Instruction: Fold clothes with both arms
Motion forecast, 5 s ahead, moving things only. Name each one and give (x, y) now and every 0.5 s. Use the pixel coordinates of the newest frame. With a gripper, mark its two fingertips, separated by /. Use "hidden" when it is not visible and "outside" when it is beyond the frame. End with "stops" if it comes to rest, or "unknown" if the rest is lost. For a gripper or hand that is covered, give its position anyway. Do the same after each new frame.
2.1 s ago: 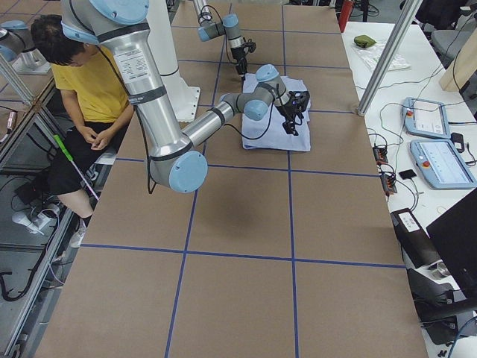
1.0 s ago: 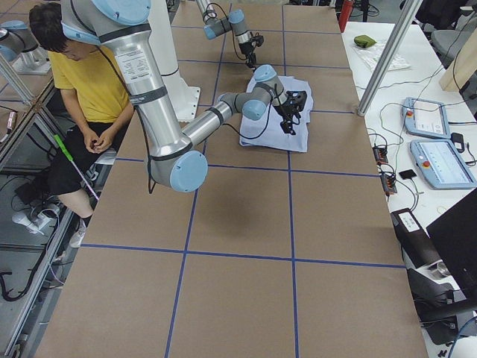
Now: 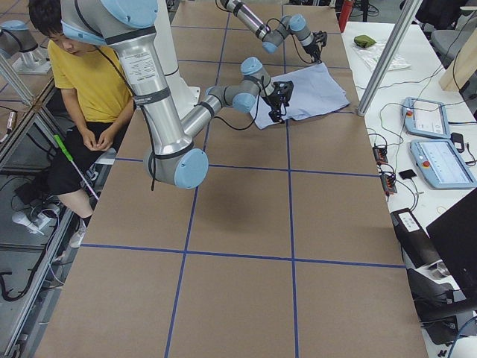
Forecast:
robot's left gripper: (320, 66)/(320, 66) (320, 63)/(318, 67) (314, 57)/(311, 65) (311, 56)/(307, 64) (310, 56)/(306, 64) (309, 56)/(306, 64) (309, 56)/(306, 64) (309, 56)/(306, 64) (308, 55)/(305, 63) (287, 62)/(284, 66) (258, 75)/(258, 77)
robot's right gripper: (288, 107)/(283, 123) (277, 98)/(271, 113) (267, 100)/(257, 113) (266, 106)/(255, 117) (266, 108)/(256, 119) (266, 109)/(257, 119) (267, 108)/(259, 116) (265, 109)/(263, 111) (265, 109)/(264, 109) stops

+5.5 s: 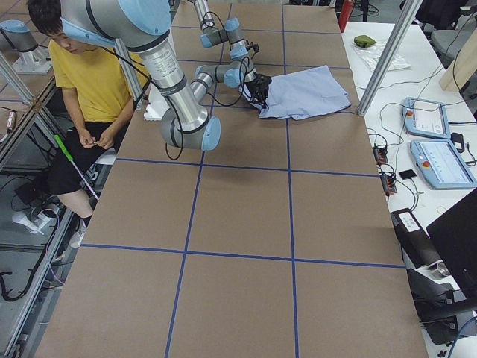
light blue shirt: (300, 95) (297, 96) (295, 96) (288, 97) (270, 100) (251, 102) (250, 103) (255, 104) (260, 105) stops
robot's left gripper: (250, 83)/(251, 85) (246, 87)/(247, 90) (246, 88)/(246, 89) (237, 84)/(237, 84) (216, 79)/(216, 79) (209, 63)/(209, 63) (219, 63)/(219, 63) (243, 65)/(243, 65) (263, 72)/(263, 72) (270, 80)/(270, 80) (276, 76)/(276, 78)
robot's right gripper: (266, 107)/(265, 108) (266, 107)/(266, 108) (265, 108)/(265, 109) (254, 108)/(253, 109) (223, 96)/(223, 97) (209, 89)/(208, 89) (224, 88)/(224, 89) (245, 89)/(245, 90) (261, 99)/(261, 99) (270, 104)/(270, 105) (281, 94)/(275, 105)

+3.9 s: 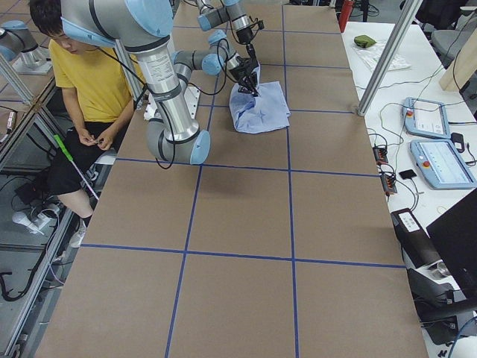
robot's left gripper: (258, 69)/(258, 69) (270, 79)/(270, 79) (273, 79)/(273, 80) (284, 61)/(282, 67) (288, 55)/(284, 61) (288, 54)/(285, 61) (288, 52)/(284, 58) stops
robot's right gripper: (258, 97)/(258, 97) (268, 103)/(268, 103) (279, 99)/(274, 107) (278, 87)/(271, 99) (260, 91)/(257, 102) (267, 99)/(266, 108) (291, 102)/(290, 111) (302, 94)/(301, 104) (280, 97)/(278, 108) (274, 109)/(270, 116) (289, 122)/(289, 122)

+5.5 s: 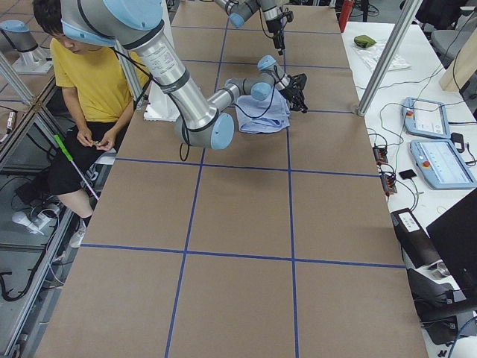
robot's left gripper: (283, 51)/(281, 57) (275, 64)/(273, 70) (277, 76)/(277, 79) (274, 81)/(275, 84) (275, 82)/(276, 84) (276, 83)/(276, 84) (279, 83)/(279, 83) (285, 81)/(285, 81) (281, 69)/(281, 75) (279, 44)/(274, 51) (288, 6)/(280, 14)
robot's right gripper: (306, 111)/(306, 112) (304, 98)/(301, 110) (300, 101)/(299, 114) (300, 103)/(299, 116) (300, 103)/(298, 116) (300, 103)/(298, 116) (300, 103)/(298, 116) (298, 104)/(297, 116) (297, 104)/(295, 117) (277, 95)/(274, 107) (283, 110)/(285, 124)

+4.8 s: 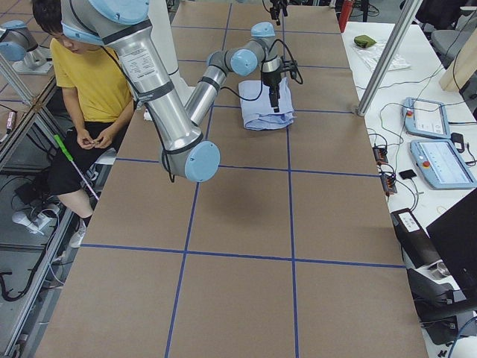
robot's left gripper: (285, 19)/(279, 28) outside outside outside stops
robot's right gripper: (277, 99)/(277, 112) (290, 145)/(298, 163) (262, 209)/(266, 235) (230, 234)/(228, 262) (229, 239)/(227, 267) (232, 233)/(232, 260) (238, 229)/(241, 256) (237, 232)/(240, 259) stops

